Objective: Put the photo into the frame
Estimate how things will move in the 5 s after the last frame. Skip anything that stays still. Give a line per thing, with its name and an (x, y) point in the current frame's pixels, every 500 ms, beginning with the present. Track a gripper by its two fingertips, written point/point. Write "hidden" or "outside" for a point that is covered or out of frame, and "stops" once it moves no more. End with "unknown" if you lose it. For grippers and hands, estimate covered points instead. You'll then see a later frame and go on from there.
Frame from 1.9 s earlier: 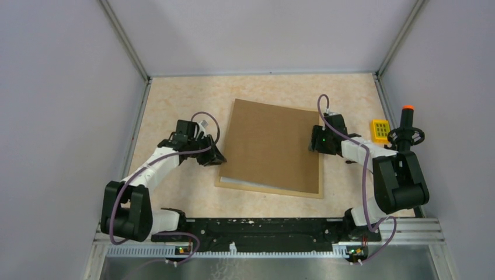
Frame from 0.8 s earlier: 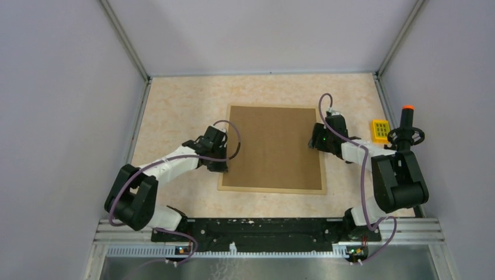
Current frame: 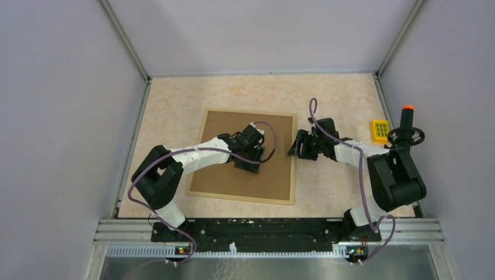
light wooden picture frame: (245, 155) (245, 155) (252, 153) (263, 152) stops
brown backing board: (245, 155) (245, 155) (252, 153) (263, 152) stops
robot's left gripper: (246, 168)/(257, 172) (196, 143)/(215, 136) (199, 163)/(213, 152) (219, 162)/(236, 158) (218, 171)/(235, 166) (219, 182)/(237, 176) (214, 177)/(234, 172) (217, 181)/(235, 175) (225, 185)/(240, 179) (228, 189)/(244, 184) (227, 189)/(245, 184)
robot's right gripper: (288, 154)/(298, 156) (294, 156)/(306, 158) (290, 158)/(300, 161) (305, 153)/(316, 155) (305, 153)/(316, 155) (304, 153)/(314, 155) (303, 153)/(313, 155) (303, 153)/(313, 155) (305, 146)/(313, 147) stops

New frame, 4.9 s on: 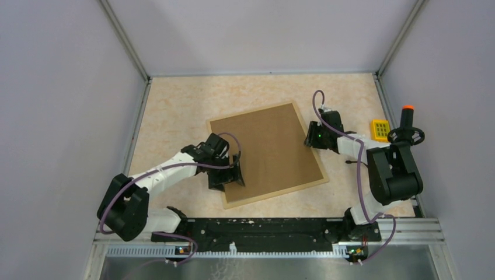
light wooden picture frame: (264, 152) (263, 153) (256, 155) (245, 159) (256, 155) (267, 151) (271, 149) stops
brown backing board: (264, 152) (263, 152) (256, 155) (245, 159) (256, 154) (267, 150) (271, 149) stops
robot's left gripper: (227, 189)/(245, 184) (226, 191)/(246, 190) (241, 169)/(261, 168) (213, 163)/(230, 154) (193, 179)/(208, 165) (221, 165)/(235, 155) (219, 165)/(226, 161) (221, 179)/(226, 176) (224, 179)/(227, 177) stops
robot's right gripper: (304, 143)/(311, 144) (303, 143)/(310, 144) (294, 149)/(301, 151) (287, 157)/(295, 158) (285, 158)/(298, 159) (301, 149)/(318, 149) (283, 147)/(300, 143) (242, 174)/(252, 171) (233, 182)/(246, 177) (231, 183)/(244, 177) (238, 180)/(248, 175)

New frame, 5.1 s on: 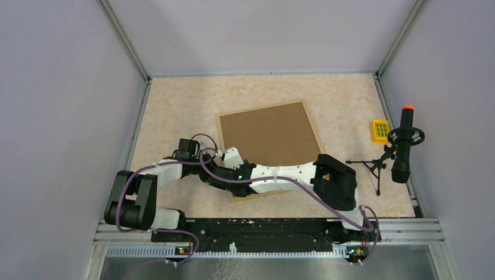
robot's left gripper: (225, 178)/(226, 177) (225, 177)/(226, 177) (225, 177)/(226, 177) (227, 177)/(227, 176) (227, 177)/(227, 176) (227, 177)/(227, 176) (227, 177)/(227, 176) (224, 178)/(228, 175) (222, 170)/(235, 161) (231, 186)/(244, 176) (235, 193)/(249, 183)
robot's right gripper: (239, 183)/(250, 178) (230, 187)/(243, 181) (234, 187)/(243, 183) (237, 186)/(240, 184) (242, 182)/(242, 182) (242, 180)/(244, 179) (238, 176)/(242, 175) (239, 171)/(255, 166) (299, 137)/(317, 138) (306, 144)/(323, 146) (307, 142)/(322, 145)

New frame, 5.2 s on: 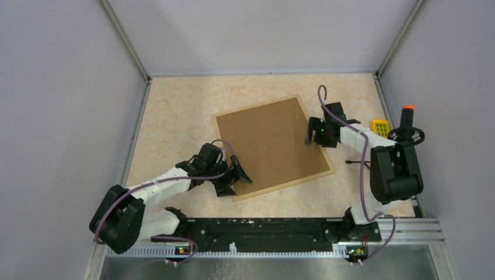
light wooden picture frame: (271, 145) (271, 145) (268, 144) (268, 140) (269, 137) (269, 137) (268, 137) (268, 137) (264, 137) (258, 138) (258, 138)
brown backing board: (271, 145) (271, 145) (268, 144) (267, 138) (269, 134) (269, 135) (268, 136) (268, 137) (264, 137) (258, 138) (258, 138)
robot's left gripper: (236, 193)/(251, 182) (237, 193)/(252, 181) (240, 192)/(254, 181) (237, 180)/(252, 173) (238, 176)/(253, 169) (236, 180)/(251, 174) (235, 181)/(251, 177) (234, 182)/(251, 183) (234, 182)/(254, 186) (242, 138)/(259, 137) (217, 175)/(234, 169)
robot's right gripper: (307, 142)/(322, 145) (313, 149)/(329, 153) (312, 145)/(323, 148) (312, 144)/(323, 147) (313, 144)/(323, 146) (314, 144)/(323, 147) (314, 144)/(322, 147) (313, 143)/(321, 146) (312, 143)/(321, 145) (301, 148)/(312, 152) (300, 151)/(313, 155)

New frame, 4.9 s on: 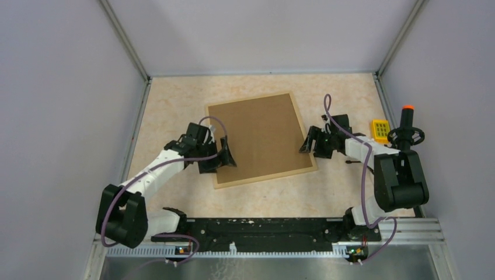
light wooden picture frame: (258, 138) (258, 138) (258, 137) (258, 136) (254, 137) (249, 137) (244, 138) (258, 135) (258, 135) (258, 134) (263, 132)
brown backing board: (258, 138) (258, 138) (258, 137) (258, 136) (254, 136) (249, 137) (244, 138) (258, 135) (258, 135) (258, 134) (263, 130)
robot's left gripper: (217, 170)/(235, 164) (216, 175)/(235, 168) (217, 175)/(235, 168) (225, 174)/(240, 168) (260, 150)/(272, 147) (199, 152)/(218, 143) (197, 168)/(210, 155) (211, 166)/(227, 158) (217, 170)/(233, 163) (218, 175)/(235, 168) (223, 175)/(239, 167)
robot's right gripper: (300, 151)/(313, 155) (301, 151)/(312, 155) (301, 151)/(312, 155) (303, 146)/(313, 148) (289, 159)/(296, 162) (293, 156)/(304, 160) (291, 153)/(303, 157) (301, 151)/(315, 156) stops

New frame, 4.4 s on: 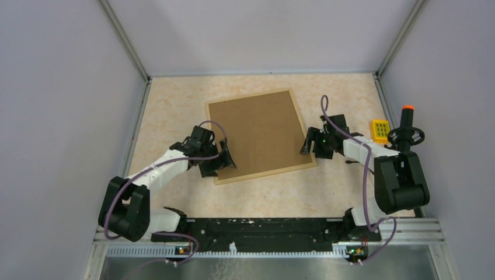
light wooden picture frame: (258, 135) (262, 132) (267, 130) (271, 128) (273, 127) (275, 127) (276, 125) stops
brown backing board: (258, 135) (262, 130) (266, 126) (270, 122) stops
robot's left gripper: (218, 174)/(235, 166) (221, 175)/(238, 167) (230, 161)/(242, 155) (233, 154)/(244, 148) (237, 152)/(248, 145) (239, 156)/(250, 148) (241, 158)/(252, 151) (243, 162)/(254, 153) (242, 162)/(258, 155) (240, 164)/(259, 160) (235, 162)/(255, 165)
robot's right gripper: (301, 152)/(315, 156) (301, 152)/(315, 155) (308, 149)/(323, 151) (309, 149)/(325, 151) (301, 148)/(319, 148) (307, 134)/(326, 136) (316, 133)/(329, 139) (316, 129)/(326, 133) stops

